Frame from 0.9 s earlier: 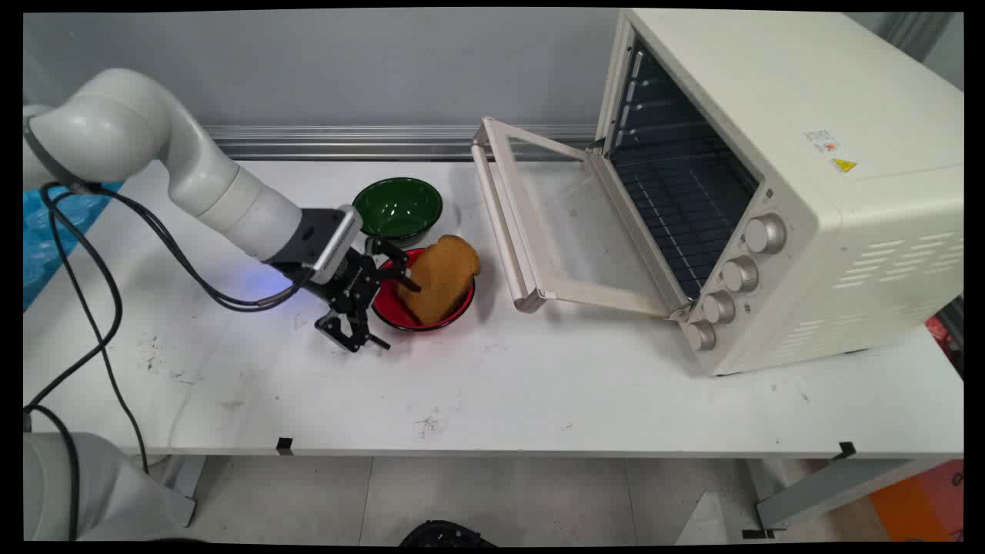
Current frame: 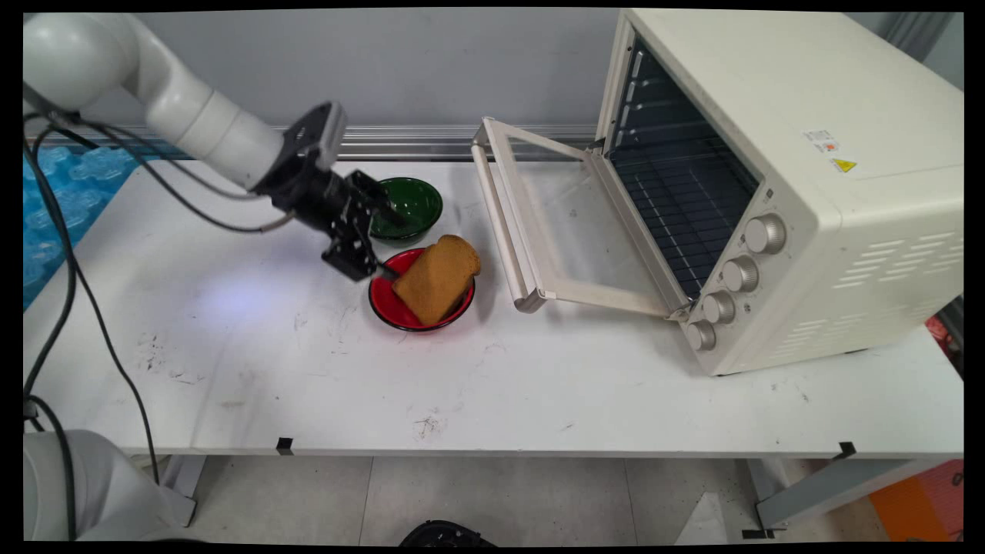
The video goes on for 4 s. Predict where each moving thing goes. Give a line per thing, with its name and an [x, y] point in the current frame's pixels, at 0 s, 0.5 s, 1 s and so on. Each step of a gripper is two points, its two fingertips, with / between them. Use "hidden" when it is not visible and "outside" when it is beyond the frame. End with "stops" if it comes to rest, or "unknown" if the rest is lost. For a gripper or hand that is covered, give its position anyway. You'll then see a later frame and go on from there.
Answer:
oven door: [573, 225] [573, 225] [573, 225] [573, 225] [573, 225] [573, 223] [577, 215] [591, 196] [610, 177]
gripper: [397, 277]/[406, 223] [419, 257]/[427, 219] [440, 236]/[447, 215] [461, 218]/[467, 212] [480, 228]/[485, 221] [499, 232]/[503, 226] [522, 215]/[526, 209] [543, 185]/[547, 179] [560, 155]/[565, 149]

